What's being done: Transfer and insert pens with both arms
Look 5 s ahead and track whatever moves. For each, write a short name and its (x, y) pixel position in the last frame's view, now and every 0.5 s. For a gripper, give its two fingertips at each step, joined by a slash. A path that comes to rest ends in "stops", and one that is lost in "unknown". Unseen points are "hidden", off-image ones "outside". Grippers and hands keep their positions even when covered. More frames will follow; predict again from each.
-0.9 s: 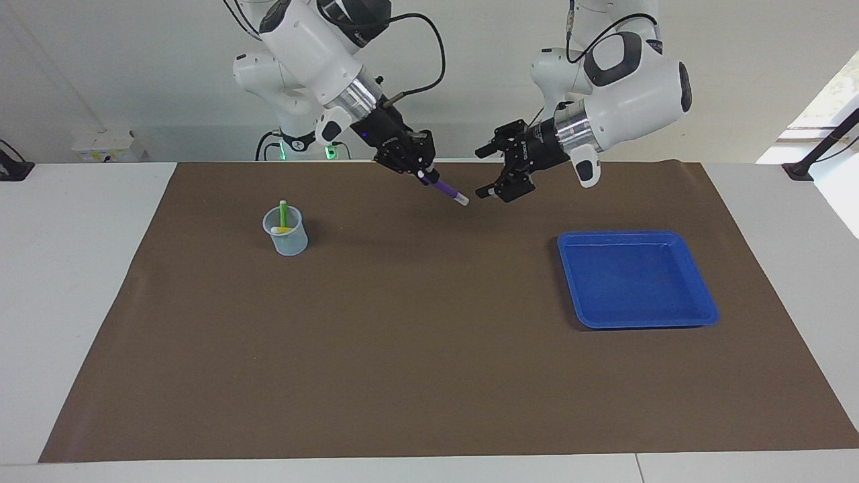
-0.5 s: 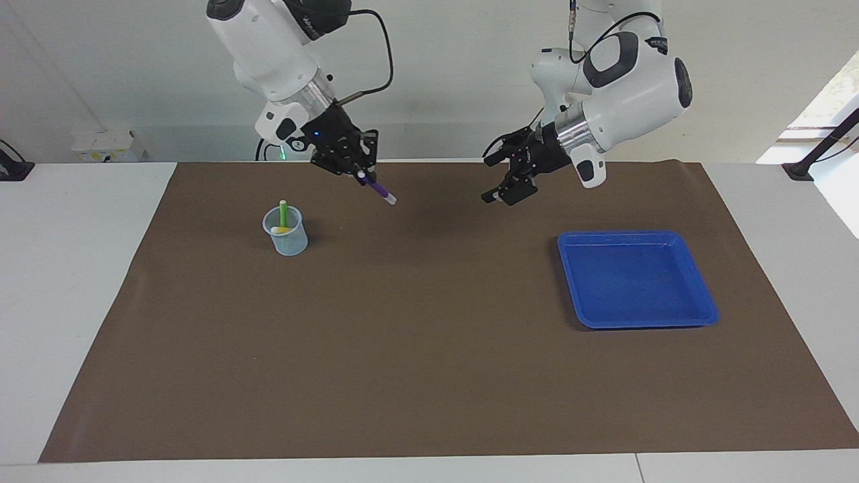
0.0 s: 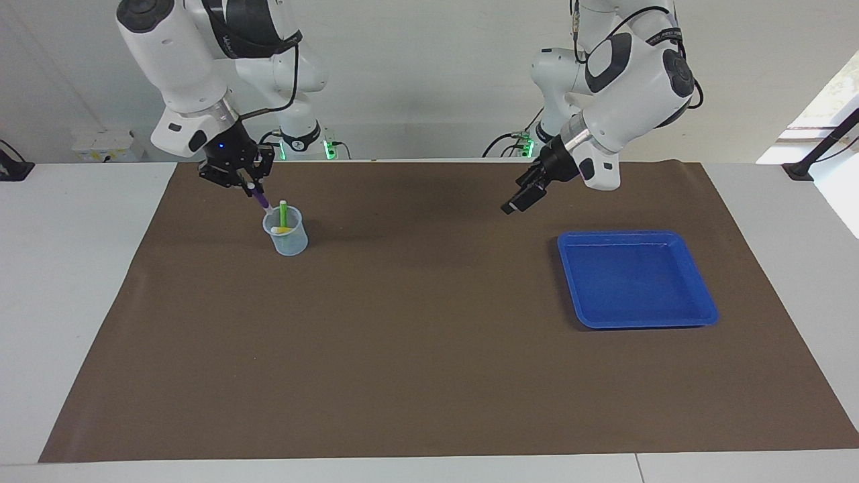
purple pen: (260, 200) (271, 210) (277, 223) (281, 236) stops
robot's left gripper: (506, 210)/(519, 185) (563, 204)/(591, 187) (610, 157)/(653, 151) (628, 140)/(673, 139) (622, 150)/(667, 150) stops
robot's right gripper: (251, 191)/(260, 189) (262, 200)/(270, 197) (261, 205)/(268, 202) (249, 207)/(279, 197) (205, 190)/(252, 178) (189, 177)/(237, 169) (173, 164)/(224, 160) (170, 166)/(221, 163) stops

